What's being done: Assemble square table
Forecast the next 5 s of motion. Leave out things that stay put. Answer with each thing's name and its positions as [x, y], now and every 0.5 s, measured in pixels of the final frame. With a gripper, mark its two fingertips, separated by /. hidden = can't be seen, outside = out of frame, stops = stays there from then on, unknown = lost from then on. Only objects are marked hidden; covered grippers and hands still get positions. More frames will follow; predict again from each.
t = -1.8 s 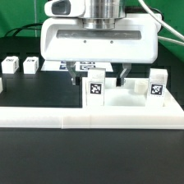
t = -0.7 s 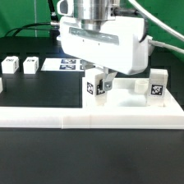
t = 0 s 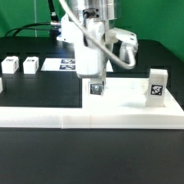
gripper: [101, 85]/[99, 90] [101, 85]/[96, 90] [99, 84]/[93, 90] [102, 82]/[91, 93] [103, 82]/[90, 93] [103, 82]/[90, 93] [95, 63]/[92, 71] [96, 55]/[105, 60] [85, 55]/[114, 56] [82, 58]/[113, 59] [79, 71]/[111, 74]

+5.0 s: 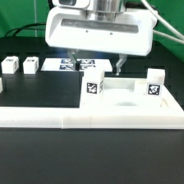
white square tabletop: [123, 98] [123, 98] [123, 98] [123, 98] [124, 97] [124, 97] [124, 98] [124, 98] [105, 93] [83, 87] [70, 86]
white table leg: [94, 87] [94, 87] [94, 87] [94, 87] [95, 87] [96, 87] [94, 87] [94, 87] [85, 84] [74, 79] [73, 76]
white table leg: [154, 88] [154, 88] [154, 88] [154, 88] [155, 88] [156, 88] [155, 88] [155, 88] [139, 81] [119, 72] hidden
gripper: [79, 71]/[111, 74] [77, 72]/[109, 75] [68, 83]/[98, 84] [67, 91]/[97, 93] [71, 93]/[101, 95] [81, 94]/[85, 94] [81, 94]/[84, 94] [81, 94]/[84, 94] [59, 89]/[61, 89] [48, 90]/[51, 90] [45, 91]/[47, 90]

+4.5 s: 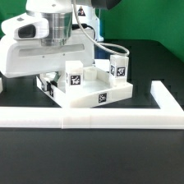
white square tabletop: [83, 87] [70, 86] [57, 85] [44, 84] [47, 86] [49, 87] [52, 89] [60, 89] [88, 88] [103, 91] [111, 90]
white table leg: [74, 79] [73, 76] [72, 73] [70, 70] [79, 68] [87, 65] [95, 63] [99, 64] [114, 64] [118, 66] [131, 66]
white table leg: [119, 72] hidden hidden hidden hidden hidden [44, 59] [51, 59] [68, 60] [69, 64] [83, 60]
gripper: [48, 90]/[51, 90] [45, 91]/[47, 90] [42, 92]/[43, 91] [43, 94]/[43, 93] [73, 92]/[71, 91] [76, 91]/[74, 90] [98, 93]/[95, 92] [96, 93]/[93, 92] [131, 90]/[128, 89] [137, 90]/[134, 90] [145, 92]/[142, 91]

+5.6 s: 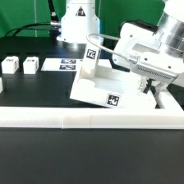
white square tabletop: [114, 89] [110, 90] [105, 92] [101, 93] stops
white table leg: [138, 67] [135, 67] [131, 68] [129, 68] stops
white table leg: [91, 56] [87, 59] [83, 63] [80, 65] stops
gripper: [149, 94]/[147, 93] [140, 88]/[138, 87] [142, 89]/[139, 88] [149, 93]/[124, 83] [149, 94]/[122, 83] [149, 94]/[121, 83] [141, 56]/[112, 41] [92, 53]/[65, 35] [81, 55]/[59, 34] [44, 34]/[38, 14] [35, 48]/[40, 29]

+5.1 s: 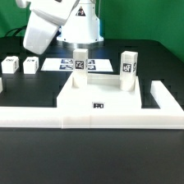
gripper: [34, 48]/[41, 30] [13, 34]/[30, 22] [9, 35]/[32, 27] [18, 44]/[44, 47] [22, 45]/[48, 49] [27, 48]/[51, 46] [22, 60]/[47, 58] [24, 64]/[48, 63] [25, 68]/[49, 66] [16, 65]/[40, 63] [14, 64]/[39, 62]

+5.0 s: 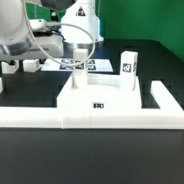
white table leg: [32, 64] [33, 63] [34, 62] [34, 62] stops
gripper: [14, 64]/[39, 62] [15, 65]/[40, 63] [22, 64]/[46, 64] [25, 64]/[48, 63] [23, 63]/[46, 62] [24, 63]/[47, 62] [25, 61]/[47, 61] [20, 58]/[43, 57] [21, 58]/[44, 58] [21, 59]/[44, 58] [23, 60]/[46, 59]

